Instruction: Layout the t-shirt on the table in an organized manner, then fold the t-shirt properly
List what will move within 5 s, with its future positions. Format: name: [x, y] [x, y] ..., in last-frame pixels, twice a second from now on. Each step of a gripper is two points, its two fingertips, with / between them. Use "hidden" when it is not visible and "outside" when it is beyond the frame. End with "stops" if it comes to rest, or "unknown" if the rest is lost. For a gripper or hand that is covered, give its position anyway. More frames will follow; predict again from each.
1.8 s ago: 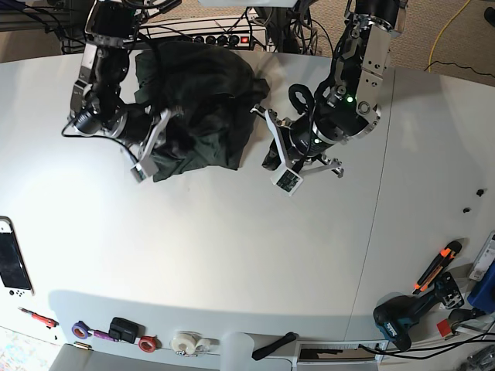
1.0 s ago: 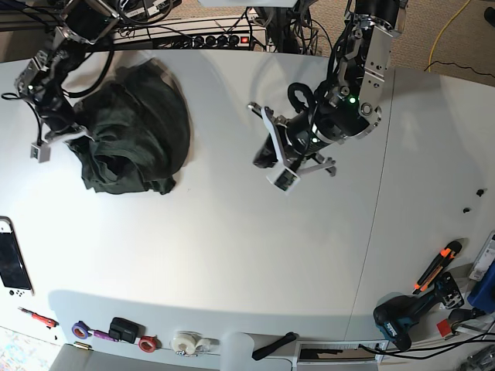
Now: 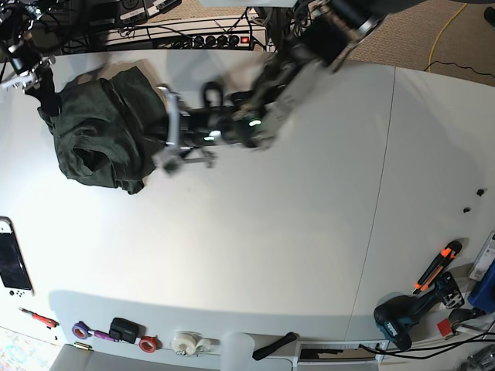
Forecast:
robot's left gripper: [148, 139]/[148, 138] [112, 133]/[112, 133] [103, 121]/[103, 120] [111, 134]/[110, 134] [166, 184]/[166, 184] [139, 183]/[139, 182] [128, 142]/[127, 142] [129, 142]/[129, 141] [128, 125]/[128, 124] [139, 124]/[138, 123] [149, 147]/[149, 147]
robot's right gripper: [63, 110]/[63, 110] [65, 120]/[65, 120] [95, 111]/[94, 111] [105, 100]/[105, 100] [102, 105]/[102, 105] [80, 126]/[80, 126] [66, 140]/[66, 140] [40, 137]/[39, 137] [49, 137]/[49, 137] [90, 168]/[90, 168] [151, 169]/[151, 169]

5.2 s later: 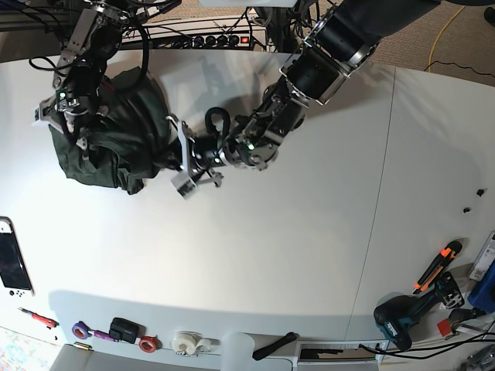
dark green t-shirt: [108, 128] [107, 145] [107, 145] [107, 145] [107, 145] [107, 145] [91, 151] [55, 132] stops
robot's left gripper: [158, 165]/[158, 165] [158, 164]/[158, 163] [133, 180]/[133, 179] [146, 188]/[146, 187] [191, 216]/[190, 215] [213, 217]/[213, 217] [215, 217]/[215, 216] [215, 217]/[214, 216] [214, 218]/[214, 217] [224, 201]/[223, 200] [256, 129]/[255, 128]
robot's right gripper: [156, 165]/[156, 165] [115, 149]/[114, 149] [72, 156]/[72, 156] [111, 184]/[111, 184] [179, 223]/[178, 223] [225, 227]/[225, 227] [177, 214]/[177, 214] [122, 205]/[122, 205] [114, 258]/[114, 258] [110, 228]/[110, 228] [38, 144]/[37, 144]

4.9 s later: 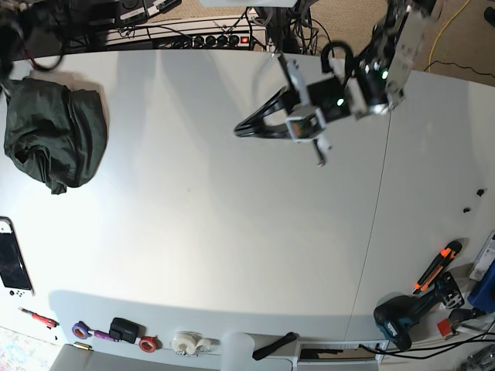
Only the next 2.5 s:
robot's left gripper: [243, 136]/[242, 136] [291, 57]/[290, 56] [333, 17]/[332, 17] [369, 32]/[369, 32] [336, 40]/[335, 40] [350, 49]/[350, 49]
robot's right gripper: [47, 162]/[46, 162] [58, 72]/[57, 72] [89, 22]/[89, 22] outside outside [158, 7]/[158, 7]

